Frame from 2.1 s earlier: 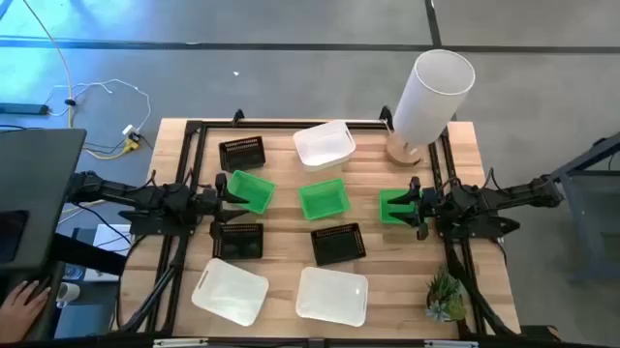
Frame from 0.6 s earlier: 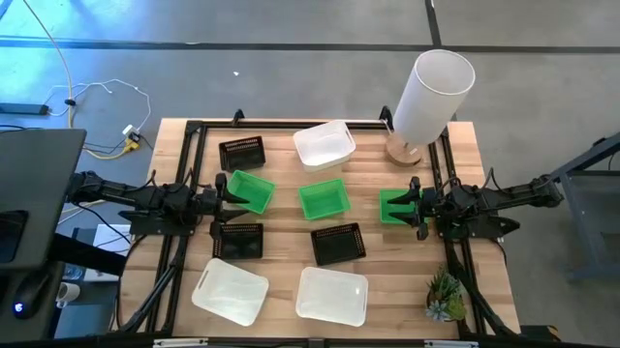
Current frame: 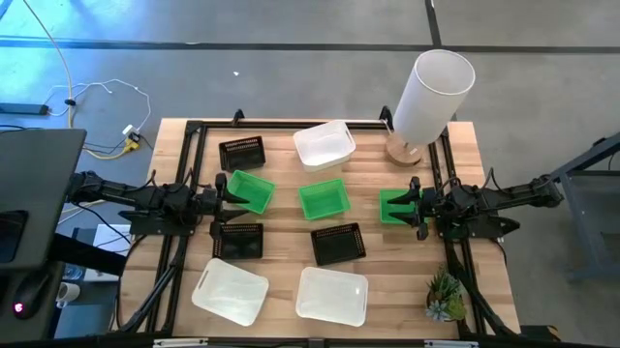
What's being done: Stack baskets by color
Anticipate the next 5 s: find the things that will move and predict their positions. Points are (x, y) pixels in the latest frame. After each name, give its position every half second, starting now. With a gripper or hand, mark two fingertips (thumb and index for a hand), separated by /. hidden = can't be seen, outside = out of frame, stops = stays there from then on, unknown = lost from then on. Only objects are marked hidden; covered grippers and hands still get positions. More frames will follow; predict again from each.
robot's right gripper: (388, 213)/(386, 203) (388, 213)/(386, 203) (388, 213)/(386, 203) (388, 213)/(386, 203) (387, 211)/(386, 201) (387, 209)/(387, 199) (388, 206)/(387, 196) (394, 197)/(393, 187) (390, 196)/(389, 186) (366, 222)/(366, 211) (353, 257)/(352, 245)

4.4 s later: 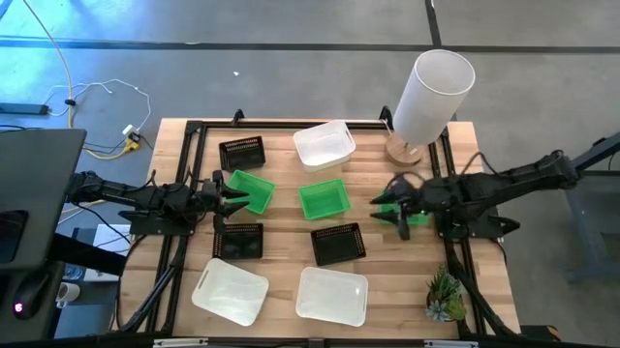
white plastic basket: (332, 296) (332, 296) (332, 296) (332, 296) (332, 296) (332, 296) (332, 297) (324, 290) (317, 262) (320, 226) (323, 188)
robot's right gripper: (369, 215)/(369, 205) (355, 251)/(354, 240) (348, 269)/(347, 258) (346, 279)/(346, 268) (345, 281)/(346, 270) (346, 281)/(346, 271) (347, 276)/(347, 276) (336, 273)/(336, 273) (327, 236)/(327, 235) (328, 200)/(328, 200) (329, 161)/(329, 161)

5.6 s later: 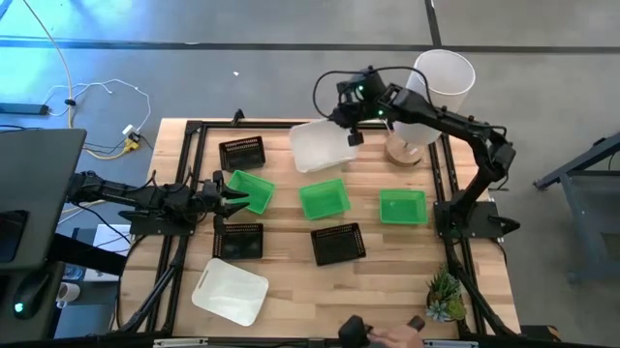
white plastic basket: (323, 145) (325, 129) (326, 136) (328, 137) (327, 141) (325, 144) (323, 146) stops
hand on the right: (369, 338)/(371, 330) (369, 317)/(373, 306) (366, 310)/(369, 299) (367, 306)/(370, 296) outside outside outside outside outside outside outside
robot's left gripper: (249, 196)/(249, 203) (249, 196)/(249, 203) (249, 196)/(249, 203) (249, 196)/(250, 203) (249, 196)/(250, 203) (249, 196)/(249, 203) (249, 196)/(250, 203) (249, 196)/(249, 203) (248, 191)/(250, 201) (244, 183)/(246, 197) (245, 187)/(246, 202)
robot's right gripper: (328, 119)/(328, 119) (331, 103)/(331, 103) (329, 112)/(329, 112) (331, 113)/(331, 113) (333, 119)/(333, 119) (332, 127)/(332, 127) (334, 132)/(334, 132) (334, 134)/(335, 131) (333, 131)/(335, 125) (329, 145)/(330, 138) (333, 144)/(334, 136)

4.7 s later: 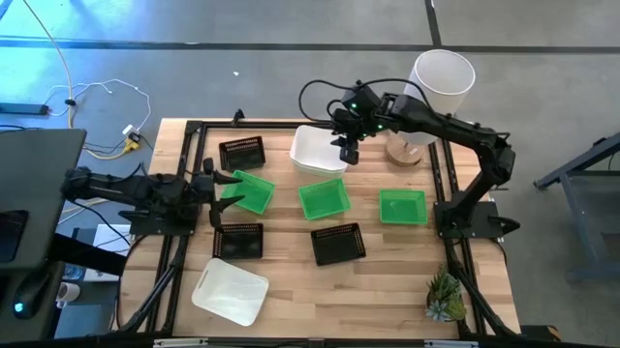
green plastic basket: (250, 191) (250, 191) (250, 191) (250, 191) (250, 191) (243, 189) (246, 189) (272, 182) (299, 174) (313, 176) (319, 187)
robot's left gripper: (243, 182)/(245, 196) (248, 192)/(248, 206) (247, 197)/(245, 210) (247, 199)/(245, 212) (246, 198)/(245, 210) (245, 204)/(245, 205) (251, 204)/(251, 204) (277, 192)/(277, 192) (305, 187)/(305, 187) (315, 191)/(315, 191) (320, 201)/(320, 201)
robot's right gripper: (332, 144)/(333, 136) (334, 144)/(335, 136) (342, 141)/(344, 133) (348, 141)/(350, 133) (349, 142)/(351, 134) (349, 143)/(351, 135) (356, 141)/(360, 134) (365, 146)/(371, 140) (369, 137)/(376, 131) stops

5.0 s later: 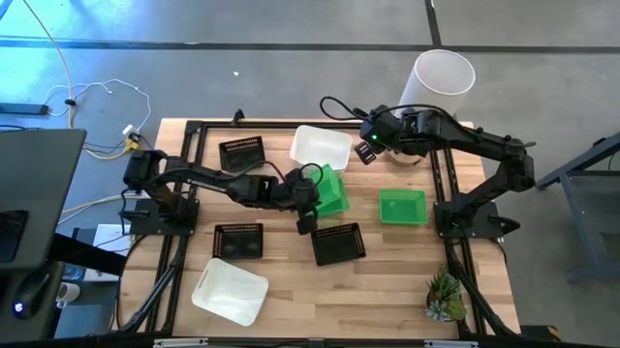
robot's left gripper: (320, 201)/(320, 201) (317, 205)/(317, 205) (312, 205)/(312, 206) (310, 203)/(311, 210) (292, 196)/(292, 204) (271, 191)/(271, 198) (257, 190)/(259, 197) stops
robot's right gripper: (372, 136)/(379, 131) (372, 136)/(380, 131) (372, 136)/(380, 131) (369, 146)/(375, 141) (356, 190)/(360, 182) (350, 220)/(350, 212) (348, 229)/(347, 221) (349, 231)/(348, 223) (349, 229)/(349, 226) (347, 230)/(347, 230) (342, 233)/(342, 233)

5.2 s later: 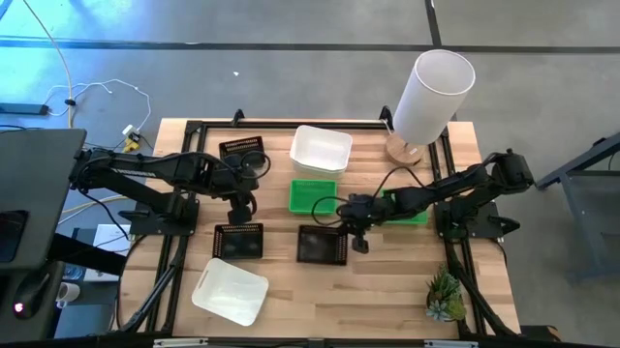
black plastic basket: (323, 246) (303, 230) (296, 223) (296, 223) (296, 223) (297, 227) (297, 230) (294, 231) (292, 232) (283, 233) (260, 235)
robot's left gripper: (252, 190)/(253, 196) (241, 184)/(243, 190) (228, 176)/(231, 182) (240, 179)/(242, 186) (260, 189)/(261, 196) (273, 201)/(274, 208) (278, 202)/(278, 209) (281, 209)/(281, 216) (281, 212)/(281, 213) (269, 213)/(269, 213) (245, 216)/(245, 216)
robot's right gripper: (338, 232)/(338, 232) (320, 218)/(320, 218) (312, 195)/(312, 195) (316, 192)/(316, 192) (318, 206)/(318, 206) (318, 214)/(318, 214) (315, 219)/(315, 219) (313, 218)/(313, 218) (313, 217)/(313, 217) (312, 218)/(313, 210) (312, 217)/(313, 208)

